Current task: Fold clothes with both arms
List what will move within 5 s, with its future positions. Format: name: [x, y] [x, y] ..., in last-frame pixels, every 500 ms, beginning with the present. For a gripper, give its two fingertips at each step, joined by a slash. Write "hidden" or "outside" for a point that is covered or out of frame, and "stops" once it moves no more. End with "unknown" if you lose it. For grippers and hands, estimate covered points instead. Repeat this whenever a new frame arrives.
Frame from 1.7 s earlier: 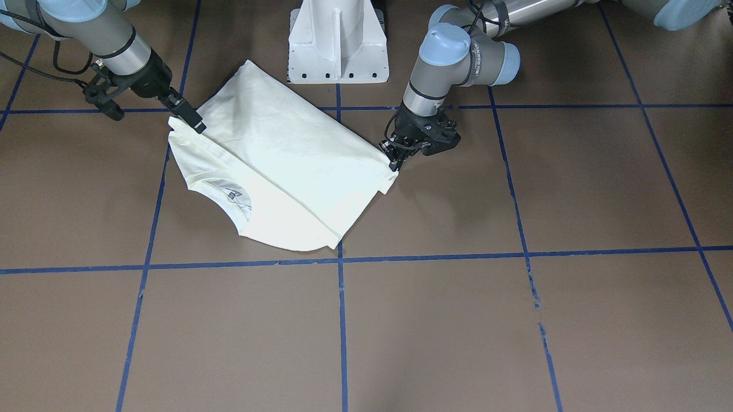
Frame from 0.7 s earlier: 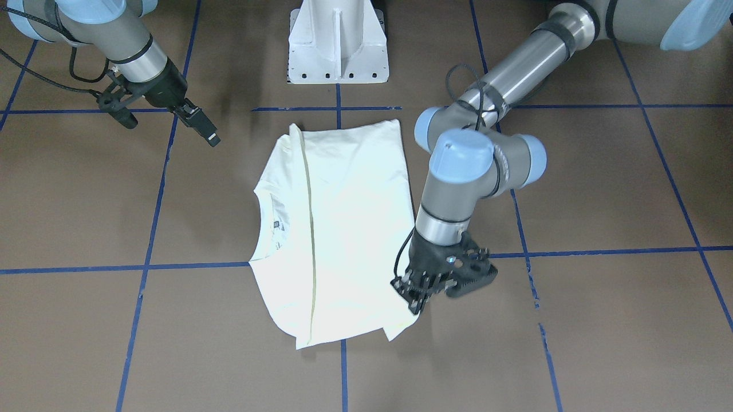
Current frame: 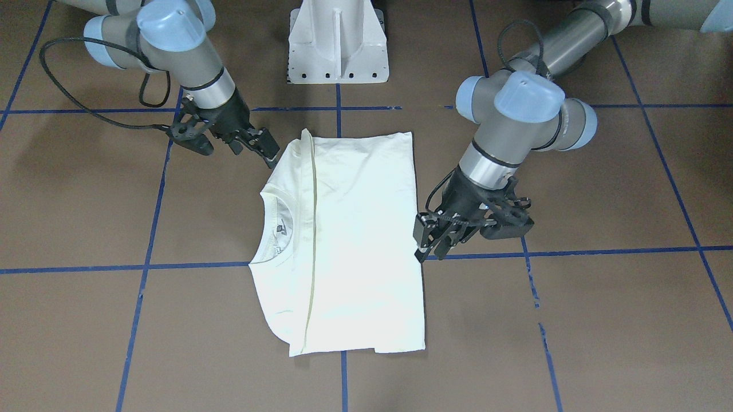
robot's left gripper: [433, 266]/[415, 268] [448, 242]/[431, 243] [450, 243]/[432, 243] [450, 242]/[431, 243] [450, 242]/[432, 243] [450, 240]/[432, 241] [449, 234]/[430, 235] stops
robot's right gripper: [269, 167]/[238, 154] [310, 160]/[271, 159] [317, 152]/[279, 156] [318, 150]/[282, 154] [308, 153]/[272, 157] [267, 155]/[228, 159] [296, 149]/[257, 147] [307, 156]/[278, 142] [300, 155]/[282, 143] [299, 151]/[288, 143] [299, 150]/[292, 145]

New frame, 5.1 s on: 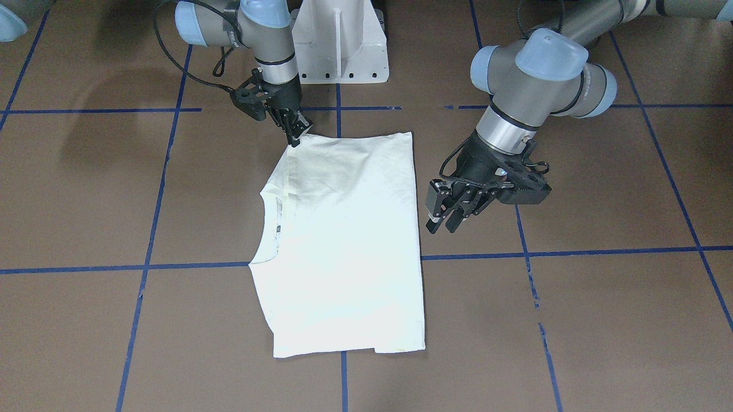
white T-shirt: [342, 244] [342, 244] [342, 244] [342, 244] [342, 244] [342, 243] [342, 242] [341, 241] [334, 230] stops
robot's left gripper: [448, 233]/[429, 233] [447, 230]/[428, 230] [447, 223]/[428, 224] [446, 222]/[427, 223] [446, 222]/[427, 223] [446, 222]/[427, 223] [446, 217]/[428, 218] [429, 167]/[413, 169] [410, 135]/[396, 138] [403, 126]/[389, 129] [399, 128]/[390, 130]
robot's right gripper: [297, 149]/[294, 147] [296, 148]/[295, 148] [296, 149]/[293, 148] [299, 158]/[283, 148] [297, 160]/[284, 150] [292, 156]/[291, 155] [297, 150]/[296, 149] [288, 140]/[286, 139] [280, 136]/[279, 136] stops

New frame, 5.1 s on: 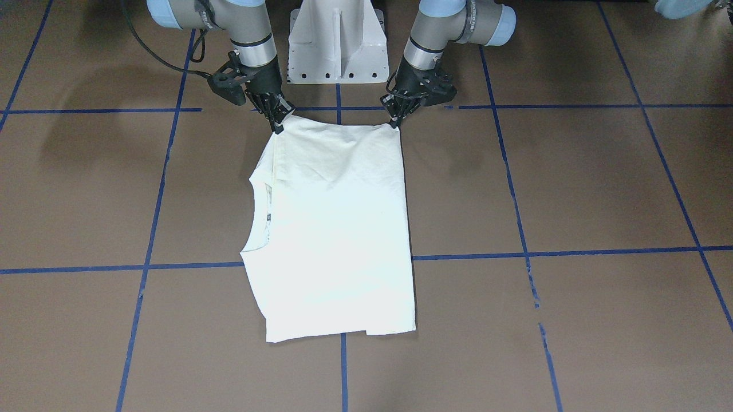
white T-shirt: [333, 230] [336, 207] [338, 192] [337, 192] [337, 191] [337, 202] [337, 207] [336, 211] [335, 215] stops
robot's left gripper: [393, 129]/[393, 129] [390, 116]/[389, 116] [390, 65]/[390, 65] [392, 71]/[391, 71] [394, 136]/[393, 136] [393, 183]/[393, 183] [392, 203]/[391, 203] [400, 225]/[395, 226] [424, 216]/[400, 216] [407, 195]/[406, 195] [390, 187]/[390, 187]
robot's right gripper: [280, 135]/[279, 135] [282, 132]/[281, 131] [290, 87]/[289, 87] [284, 88]/[283, 88] [273, 147]/[272, 146] [270, 185]/[268, 185] [276, 204]/[275, 203] [273, 224]/[271, 223] [271, 233]/[270, 232] stops

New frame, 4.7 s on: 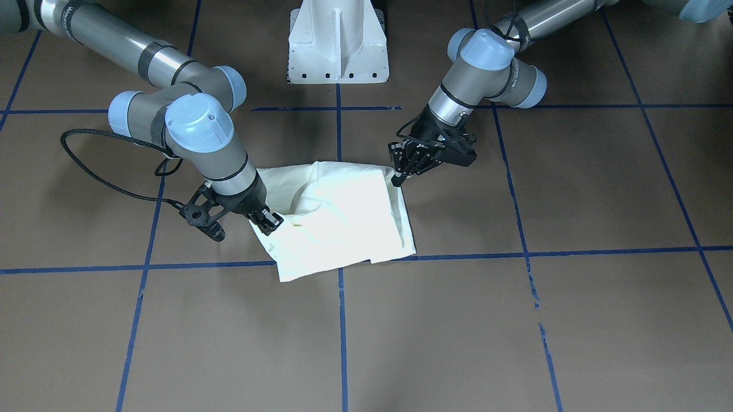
robot's left gripper: [395, 187]/[394, 187] [389, 188]/[389, 188] [386, 189]/[386, 189] [378, 158]/[377, 158] [379, 137]/[379, 137] [375, 143]/[375, 143] [359, 163]/[359, 163] [367, 168]/[367, 168] [377, 168]/[376, 168] [400, 160]/[400, 160] [415, 164]/[414, 164]
robot's right gripper: [269, 235]/[268, 234] [271, 234]/[269, 233] [271, 234]/[270, 233] [271, 234]/[269, 233] [270, 235]/[269, 234] [268, 236]/[267, 235] [268, 236]/[267, 236] [269, 236]/[267, 235] [266, 238]/[265, 237] [266, 238]/[264, 237] [260, 253]/[239, 242]

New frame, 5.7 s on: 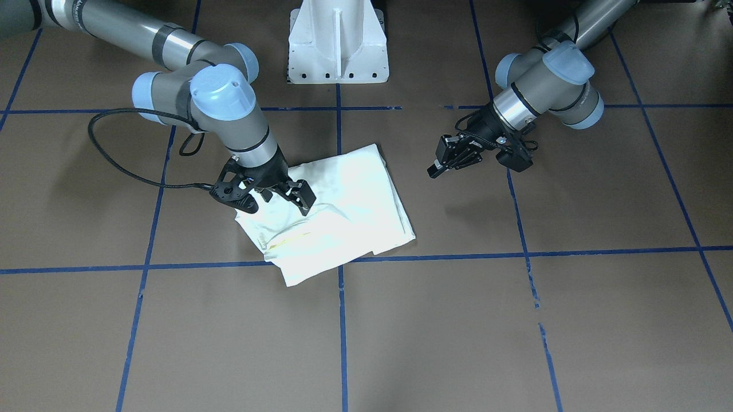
robot's left gripper: [429, 177]/[429, 177] [433, 180]/[432, 180] [438, 180]/[438, 180] [444, 182]/[444, 182] [524, 204]/[523, 204] [670, 213]/[669, 213] outside outside outside outside outside
robot's right gripper: [306, 215]/[271, 203] [301, 214]/[284, 209] [300, 249]/[300, 249] [276, 299]/[276, 299] [160, 316]/[160, 316] outside outside outside outside stops

